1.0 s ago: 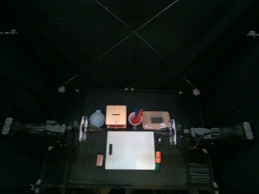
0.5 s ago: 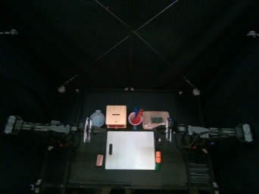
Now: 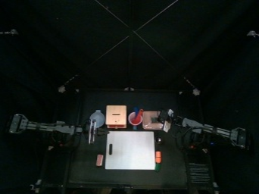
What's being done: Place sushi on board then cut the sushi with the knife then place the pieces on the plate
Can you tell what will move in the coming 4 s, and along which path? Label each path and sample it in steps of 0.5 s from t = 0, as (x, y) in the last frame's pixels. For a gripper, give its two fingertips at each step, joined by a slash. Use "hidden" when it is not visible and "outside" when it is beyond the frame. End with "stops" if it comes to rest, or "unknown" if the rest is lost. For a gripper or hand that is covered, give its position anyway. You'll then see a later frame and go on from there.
dark green sushi roll: (157, 120) (157, 120) (157, 120) (157, 120) (157, 120) (154, 120) (155, 124) (149, 130) (143, 137)
robot's right gripper: (154, 121)/(156, 117) (155, 123)/(158, 114) (155, 123)/(156, 115) (154, 123)/(155, 115) (154, 123)/(155, 117) (152, 124)/(154, 118) (153, 128)/(156, 124) (147, 135)/(152, 131) (138, 141)/(144, 139)

